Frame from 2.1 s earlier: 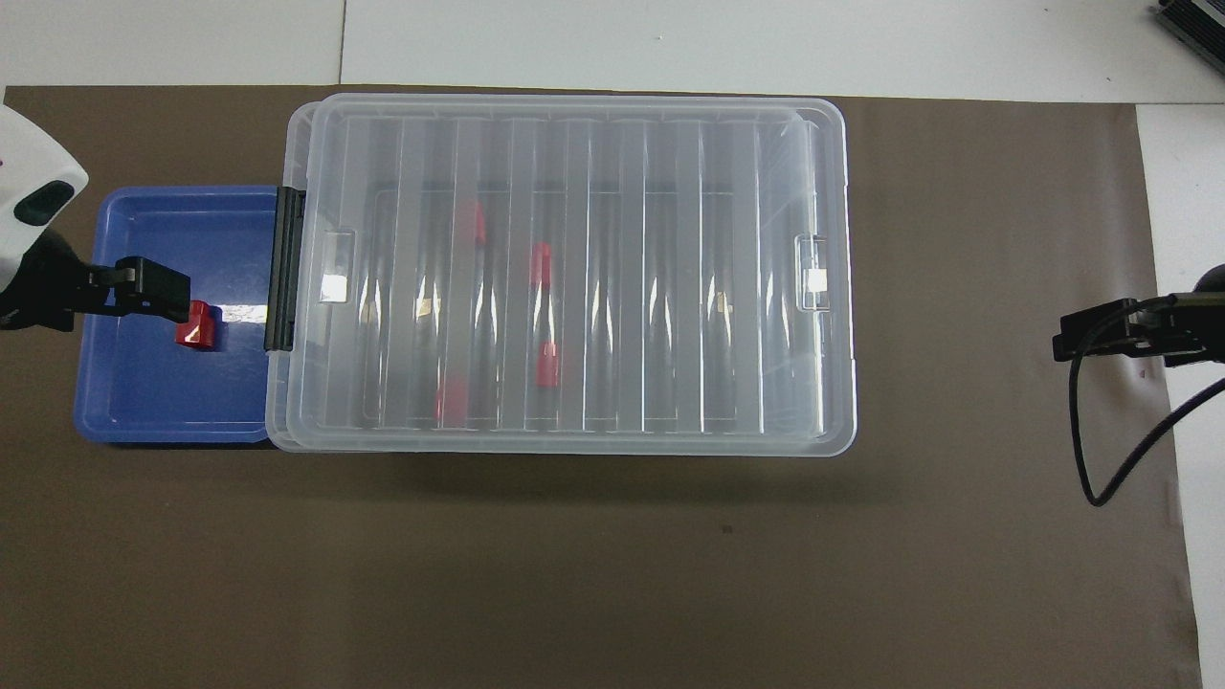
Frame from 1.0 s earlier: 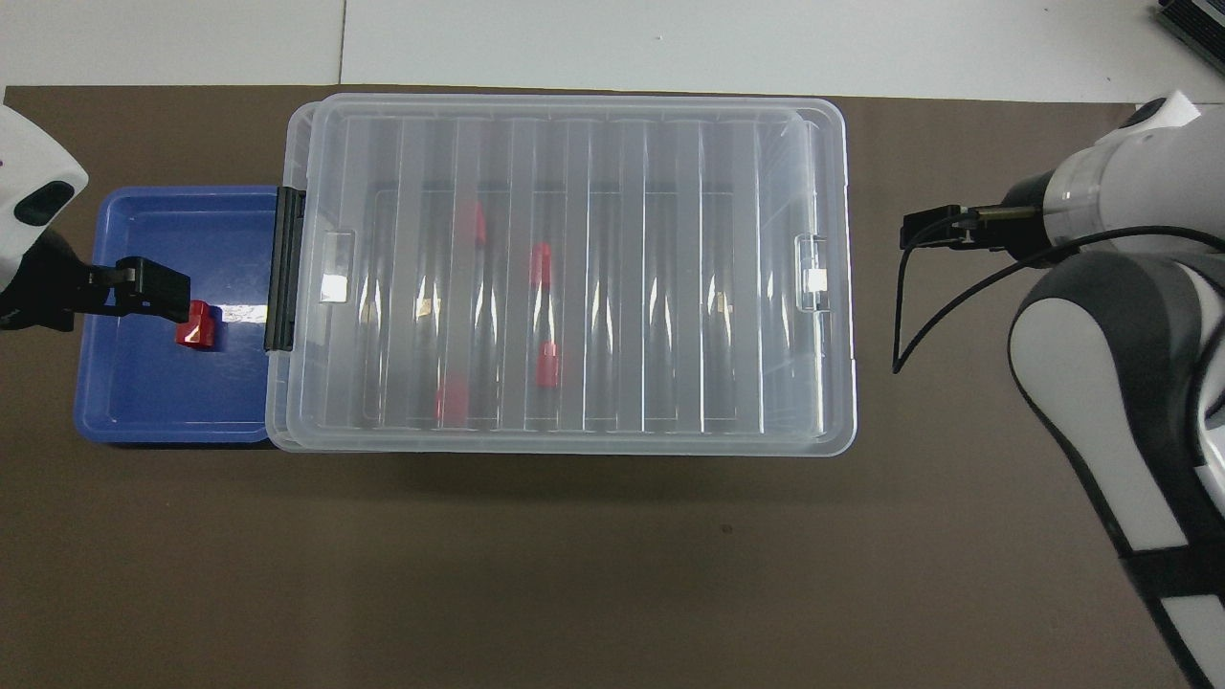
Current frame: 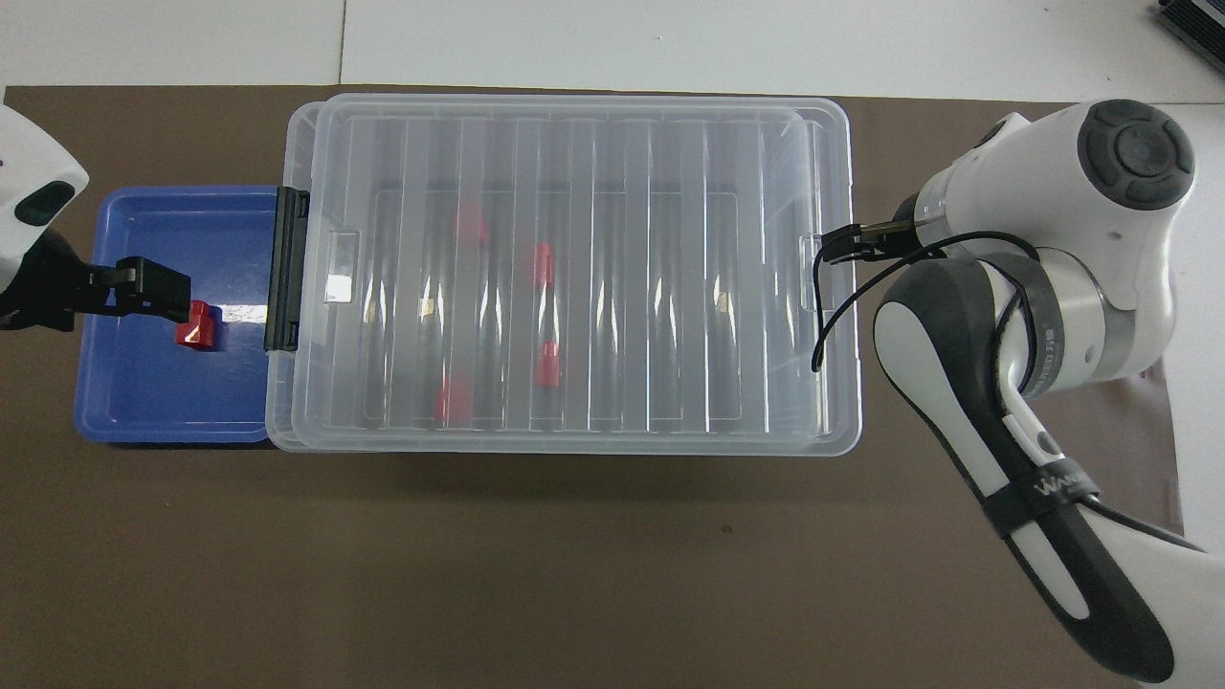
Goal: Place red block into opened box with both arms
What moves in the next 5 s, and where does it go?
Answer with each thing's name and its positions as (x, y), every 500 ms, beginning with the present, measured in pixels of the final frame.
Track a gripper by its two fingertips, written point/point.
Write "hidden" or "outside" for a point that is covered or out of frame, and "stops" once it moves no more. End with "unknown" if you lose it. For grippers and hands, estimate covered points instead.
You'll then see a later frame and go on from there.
clear plastic lid: (580, 274) (606, 274) (649, 274) (704, 274) (754, 276) (783, 278) stops
robot's left gripper: (175, 308)/(66, 317) (176, 308)/(67, 317) (176, 308)/(67, 317) (177, 307)/(67, 317) (114, 298)/(10, 311) (147, 299)/(56, 312) (189, 314)/(111, 327) (213, 316)/(143, 329) (220, 321)/(151, 330) (217, 326)/(168, 330) (193, 316)/(168, 318)
robot's right gripper: (914, 249)/(838, 254) (939, 249)/(860, 256) (982, 248)/(901, 255) (1045, 252)/(961, 256) (1098, 261)/(1011, 265) (1128, 265)/(1039, 270) (1149, 260)/(1056, 265) (1191, 279)/(1089, 274) (1205, 330)/(1101, 316) (1197, 331)/(1094, 318) (1150, 330)/(1047, 319)

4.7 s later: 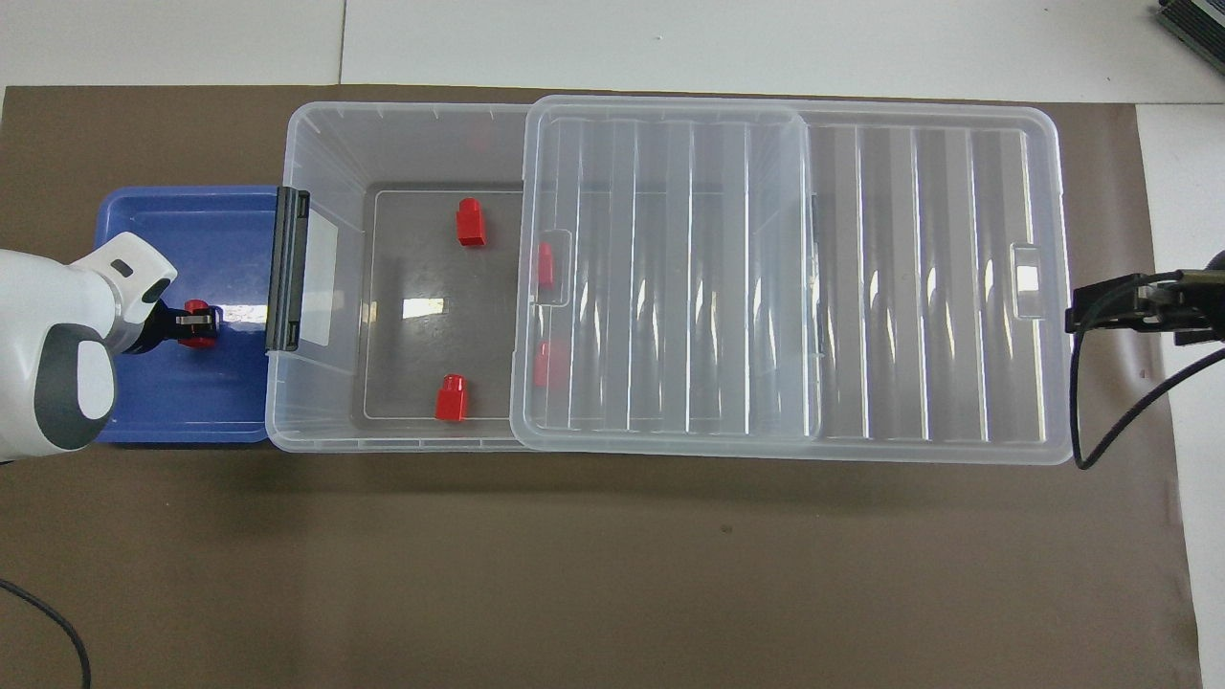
red block: (197, 323) (177, 305) (203, 289) (317, 285) (400, 308) (430, 314) stops
robot's left gripper: (207, 326)/(182, 329) (171, 303)/(142, 306) (213, 272)/(182, 284) (338, 269)/(310, 282) (417, 305)/(393, 315) (448, 308)/(426, 316) (443, 309)/(408, 321) (428, 295)/(358, 320) (370, 293)/(290, 331) (238, 300)/(132, 340) (153, 315)/(41, 333)
robot's right gripper: (1175, 331)/(1072, 320) (1151, 331)/(1048, 320) (1151, 331)/(1048, 320) (1152, 331)/(1048, 320) (1153, 331)/(1049, 319) (1153, 331)/(1050, 319) (1155, 331)/(1051, 319) (1153, 332)/(1051, 321) (1133, 330)/(1085, 328) (1152, 288)/(1151, 288) (1095, 252)/(1094, 252)

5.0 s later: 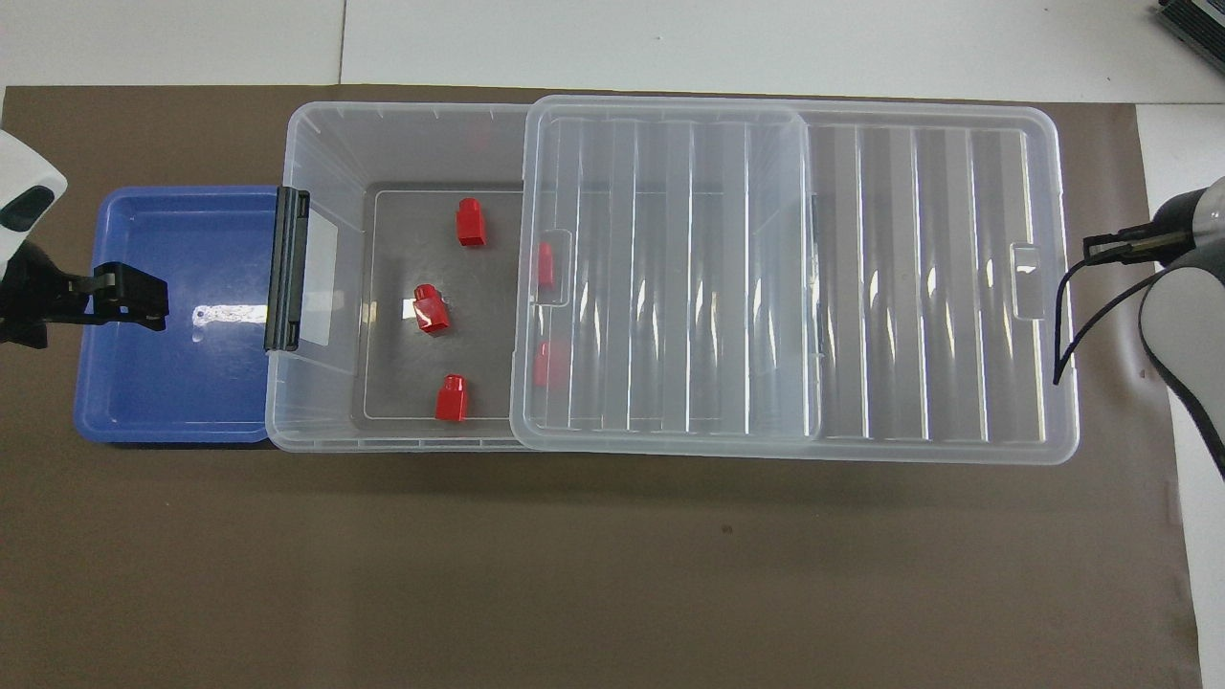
clear plastic lid: (792, 279) (763, 277) (713, 275) (635, 274) (584, 274) (561, 274) stops
robot's left gripper: (151, 316)/(39, 334) (167, 328)/(57, 342) (170, 326)/(60, 341) (170, 325)/(61, 340) (175, 323)/(67, 337) (192, 316)/(89, 334) stops
robot's right gripper: (1094, 251)/(1093, 251) (1069, 244)/(1068, 244) (988, 235)/(987, 235) (913, 240)/(912, 240) (866, 247)/(865, 247) (841, 255)/(840, 255) (844, 260)/(841, 260) (1012, 241)/(944, 247) (1169, 305)/(1065, 299) (1186, 337)/(1082, 326) (1188, 341)/(1084, 330)

